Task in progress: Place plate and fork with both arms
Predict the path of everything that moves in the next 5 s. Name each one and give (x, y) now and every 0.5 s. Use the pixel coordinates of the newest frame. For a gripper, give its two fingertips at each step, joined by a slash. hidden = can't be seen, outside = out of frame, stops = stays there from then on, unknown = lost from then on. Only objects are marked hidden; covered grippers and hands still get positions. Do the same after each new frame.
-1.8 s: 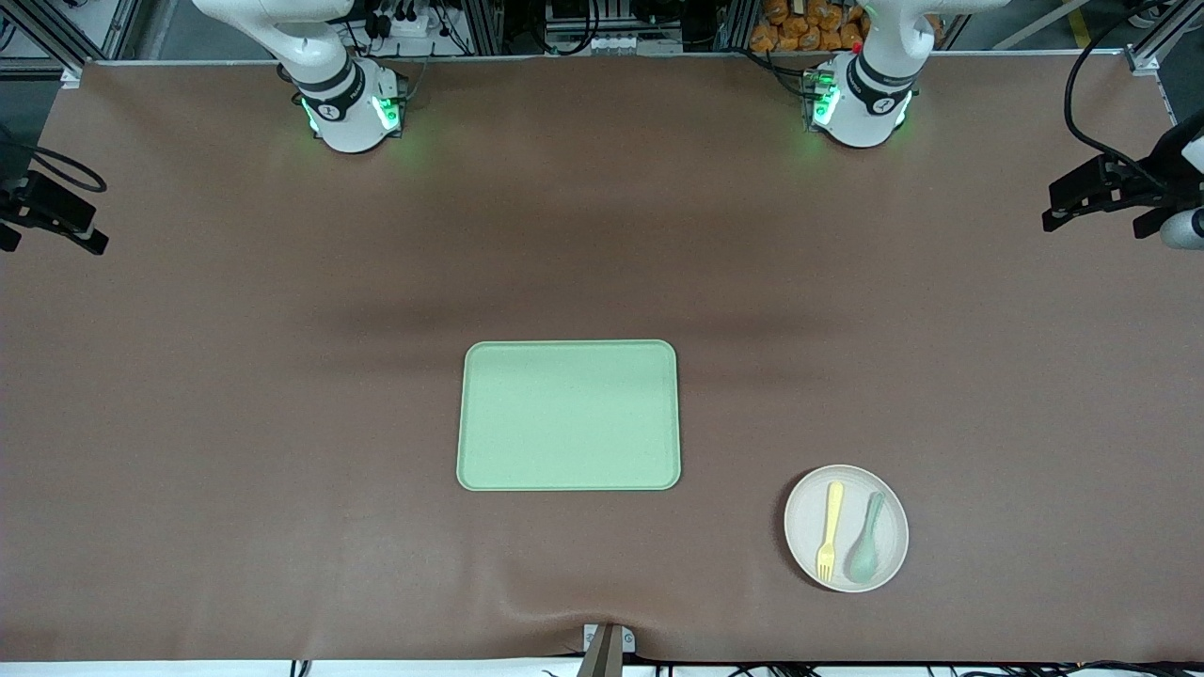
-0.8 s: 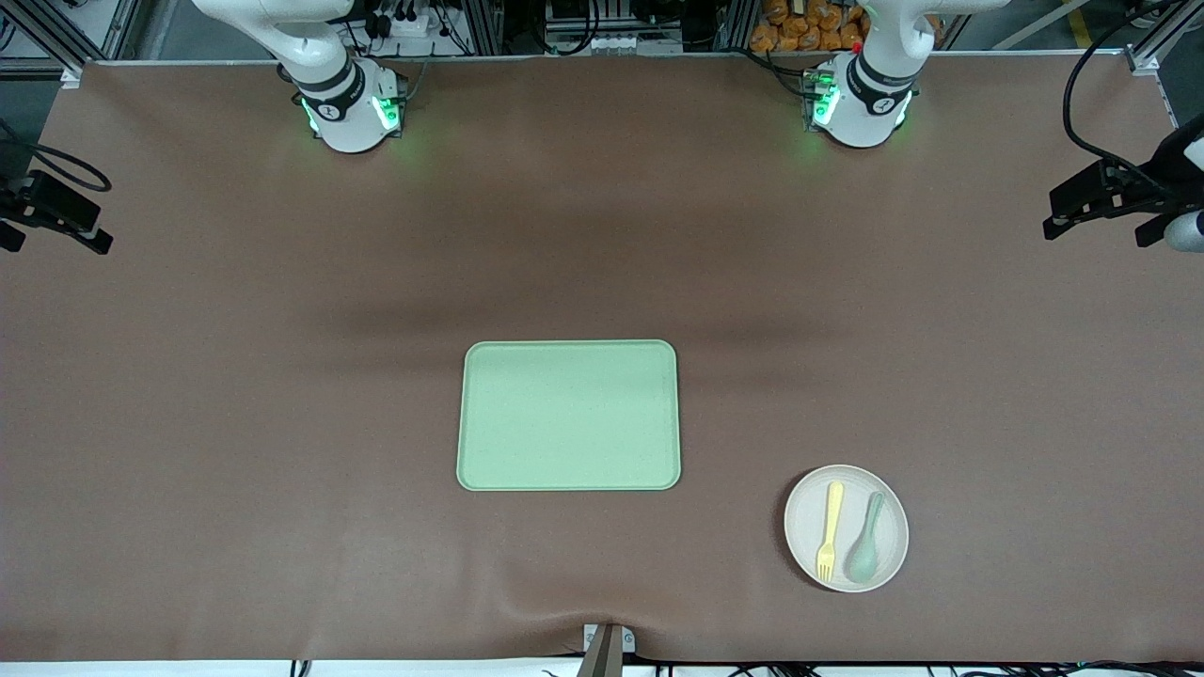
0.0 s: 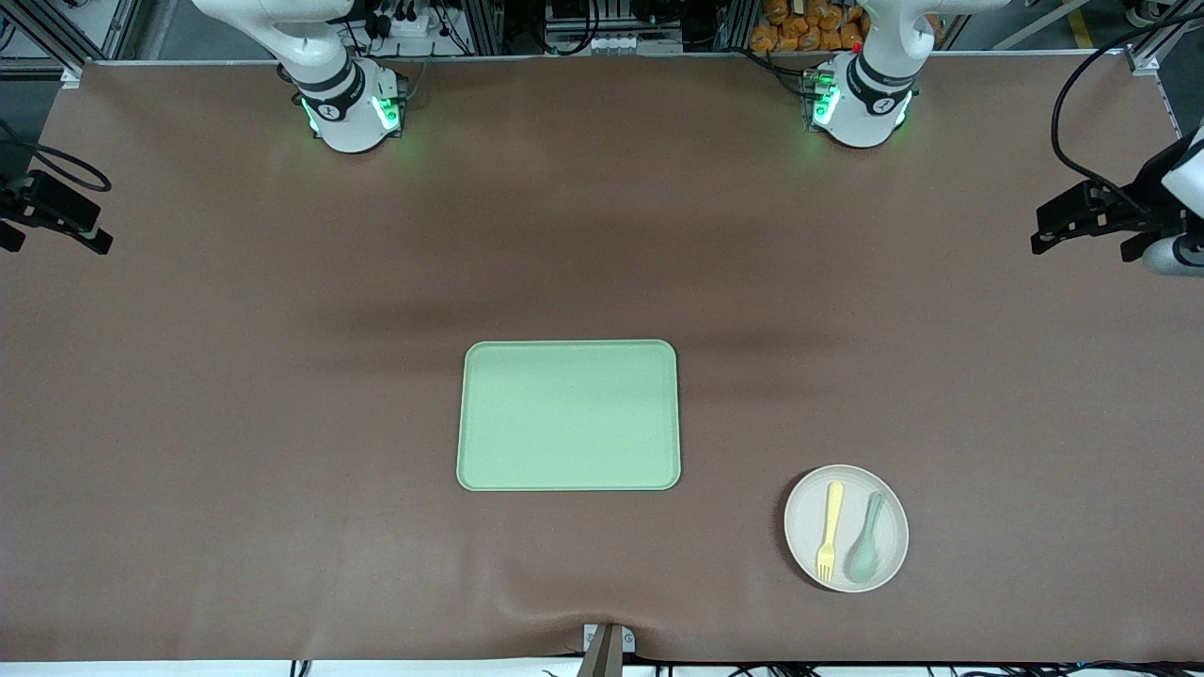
robot's left gripper: (1034, 249)/(1117, 255) (1009, 305)/(1085, 310) (971, 386)/(1037, 389) (947, 428)/(1008, 430) (936, 447)/(994, 447) (937, 454)/(995, 453) (943, 477)/(999, 472) (938, 507)/(989, 495) (907, 514)/(955, 500) (894, 525)/(939, 511) (898, 525)/(924, 517)

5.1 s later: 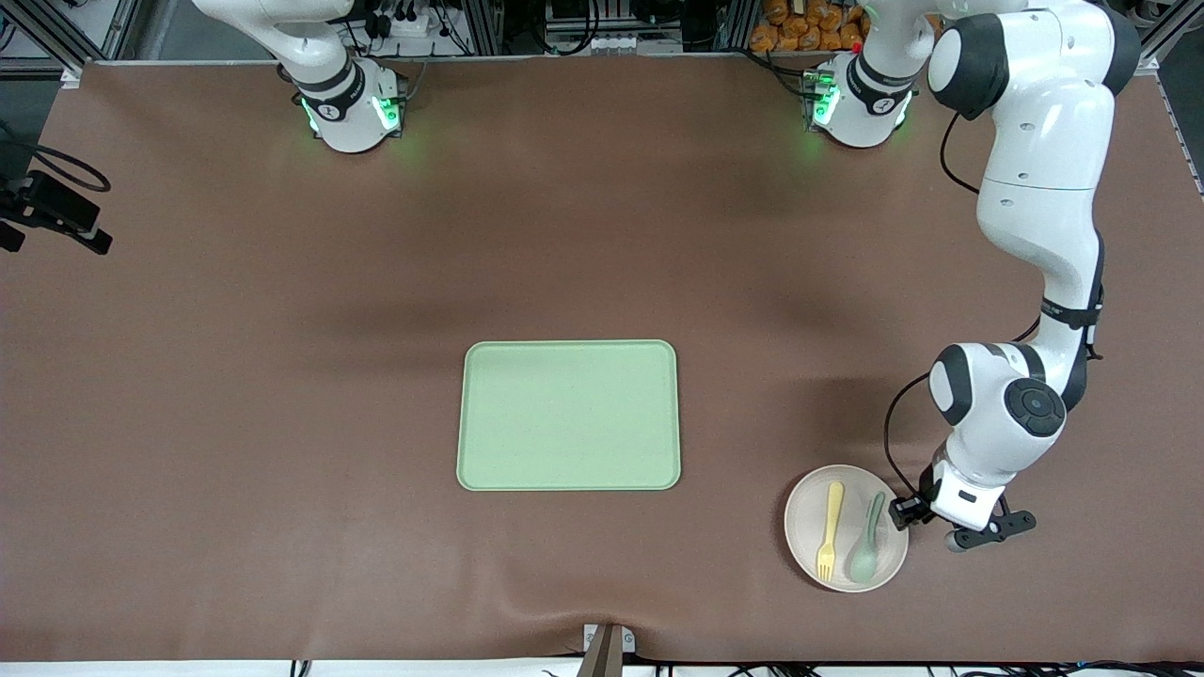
round beige plate: (847, 528) (859, 538) (833, 544) (807, 550) (719, 512) (613, 461) (587, 443) (580, 433) (573, 428) stops
yellow fork: (830, 532) (842, 542) (817, 548) (792, 555) (707, 517) (603, 467) (578, 448) (572, 439) (565, 434) stops
pale green spoon: (865, 540) (880, 549) (857, 554) (833, 559) (744, 521) (636, 471) (609, 452) (602, 443) (594, 441) stops
robot's left gripper: (899, 525)/(924, 517) (912, 527)/(915, 526) (908, 532)/(911, 532) (876, 537)/(878, 536) (759, 501)/(761, 501) (655, 443)/(658, 443) (637, 423)/(640, 423) (635, 419)/(638, 419) (627, 412)/(629, 411) (613, 419)/(645, 409) (726, 450)/(779, 429)
robot's right gripper: (23, 244)/(105, 247) (23, 244)/(105, 247) (23, 244)/(105, 247) (23, 244)/(104, 247) (20, 244)/(102, 247) (19, 244)/(100, 247) (25, 247)/(105, 250) (58, 258)/(136, 259) (121, 289)/(194, 287) (141, 307)/(211, 305) (196, 330)/(264, 332)

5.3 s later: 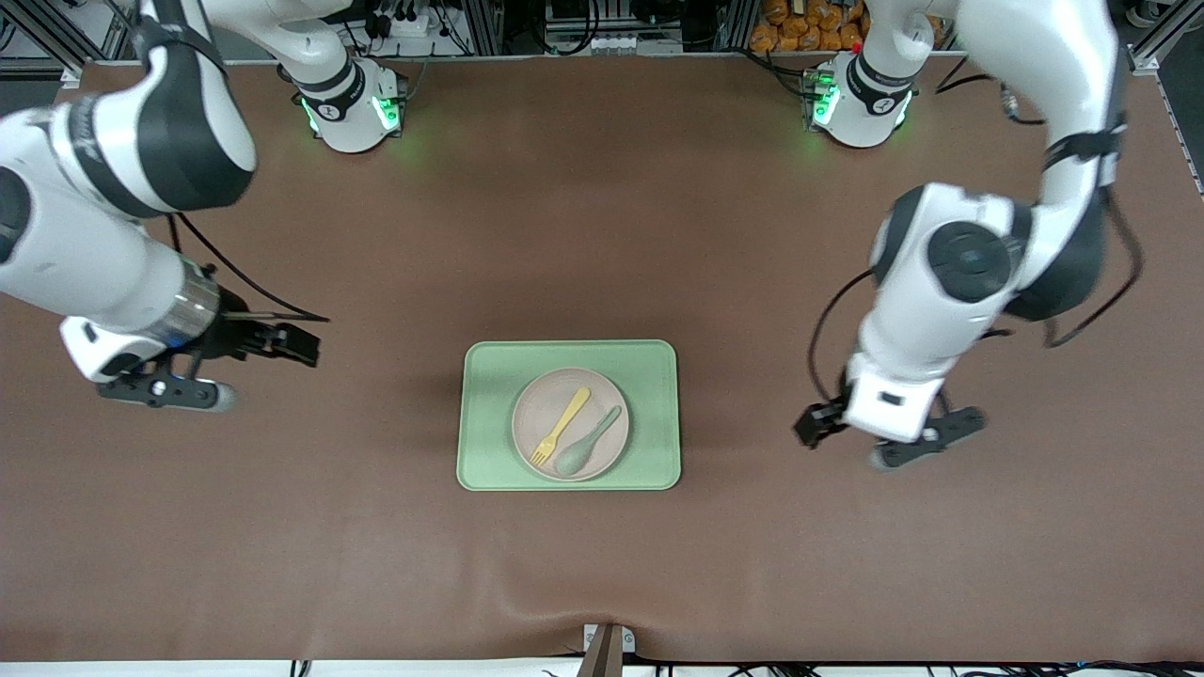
robot's left gripper: (814, 441)/(871, 416) (947, 361)/(1017, 339) (967, 276)/(1046, 268) (989, 224)/(1071, 228) (1013, 196)/(1096, 199) (1014, 197)/(1096, 199) (1016, 204)/(1098, 205) (1008, 219)/(1088, 220) stops
robot's right gripper: (250, 354)/(315, 361) (338, 391)/(394, 408) (398, 407)/(452, 426) (445, 418)/(495, 436) (496, 424)/(541, 443) (512, 419)/(547, 439) (540, 414)/(571, 432) (542, 415)/(568, 431) (545, 416)/(567, 430) (554, 422)/(561, 427) (555, 421)/(562, 425)

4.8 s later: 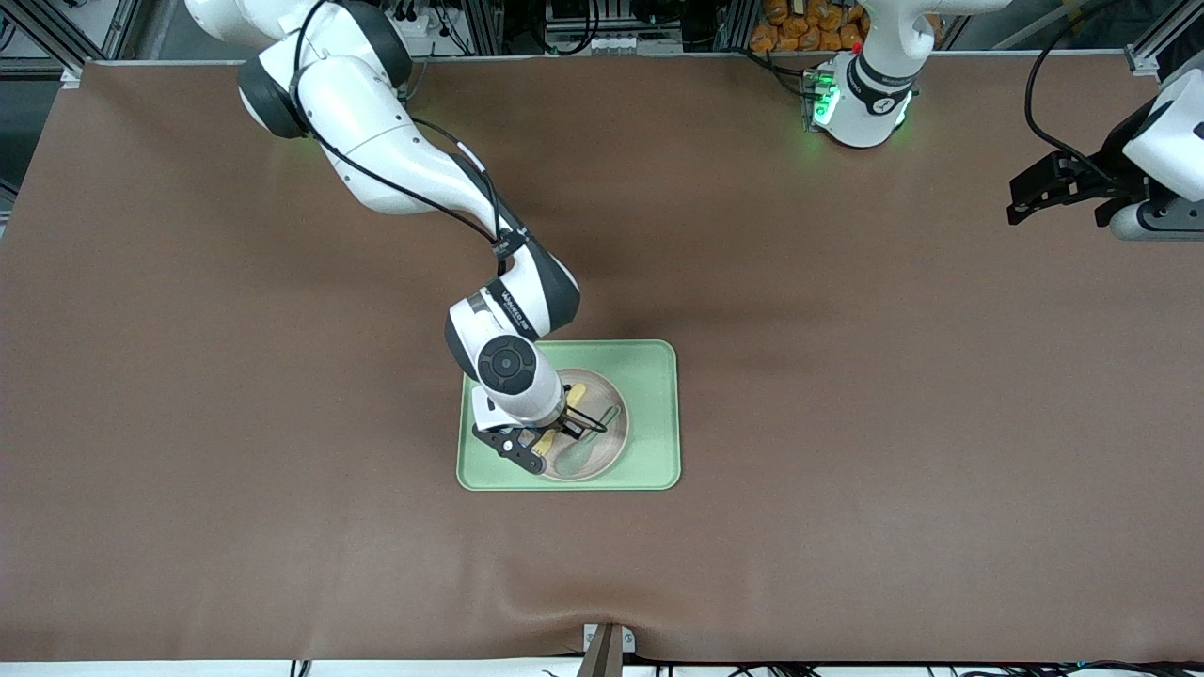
yellow fork: (557, 425) (567, 423) (518, 438) (487, 431) stops
robot's right gripper: (553, 422)/(560, 426) (562, 423)/(569, 427) (513, 439)/(521, 442) (476, 427)/(484, 429) (483, 428)/(492, 429) (494, 425)/(502, 426) (488, 427)/(497, 427) (482, 426)/(500, 428) (454, 426)/(503, 432) (426, 425)/(479, 433) (360, 418)/(417, 433)

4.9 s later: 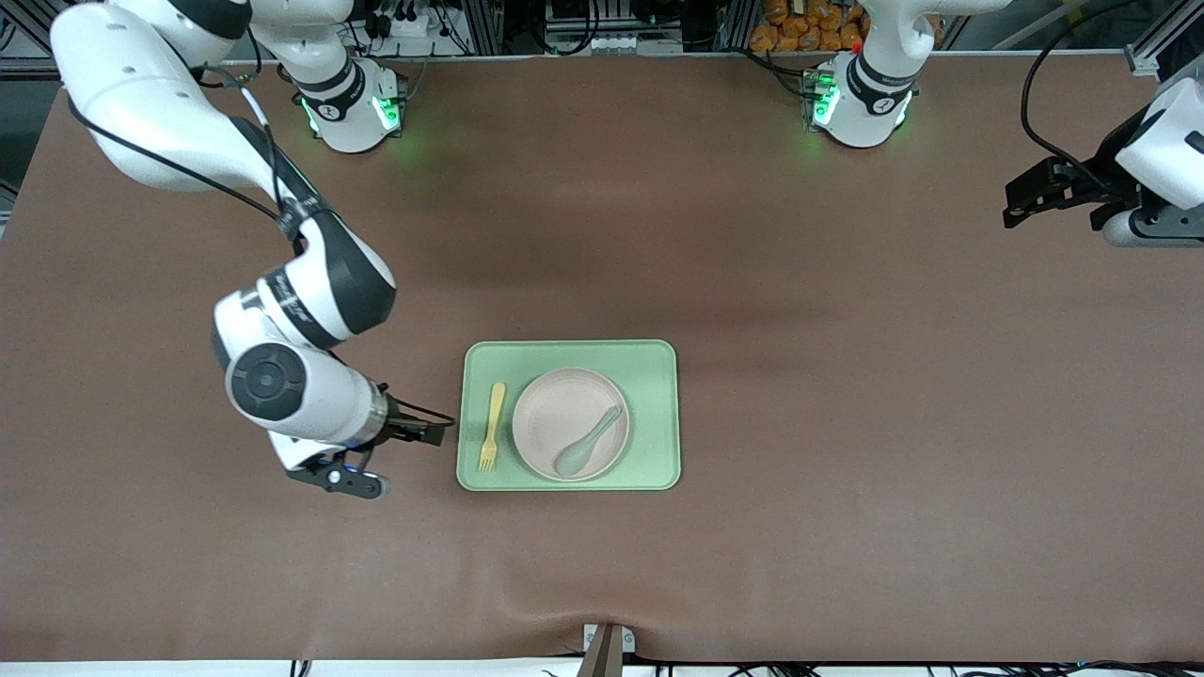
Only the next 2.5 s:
robot's right gripper: (374, 423)/(430, 436) (297, 388)/(361, 401) (160, 373)/(234, 380) (41, 309)/(123, 317) (63, 285)/(141, 293) (96, 280)/(173, 284)

